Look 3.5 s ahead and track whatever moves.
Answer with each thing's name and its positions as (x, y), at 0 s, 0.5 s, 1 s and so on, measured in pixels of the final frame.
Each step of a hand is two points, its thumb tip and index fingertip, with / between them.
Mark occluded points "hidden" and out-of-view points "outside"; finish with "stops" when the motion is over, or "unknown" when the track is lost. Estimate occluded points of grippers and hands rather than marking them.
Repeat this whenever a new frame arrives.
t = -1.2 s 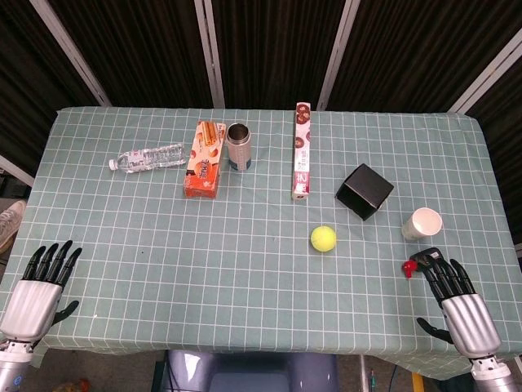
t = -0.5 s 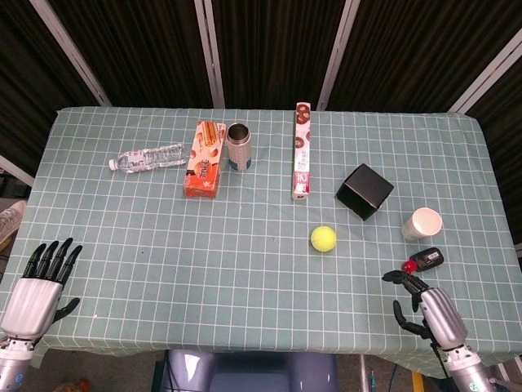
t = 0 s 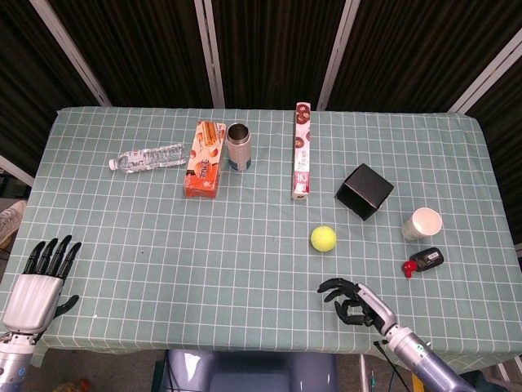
yellow tennis ball: (323, 238) (323, 238) (326, 229) (333, 217) (348, 201) (354, 196) (358, 194) (359, 194)
right robot hand: (336, 303)/(318, 291) (317, 299)/(300, 274) (315, 281)/(302, 252) (317, 257)/(311, 228) (326, 230)/(327, 204) (343, 219)/(337, 194) (344, 225)/(337, 200) (344, 238)/(334, 208)

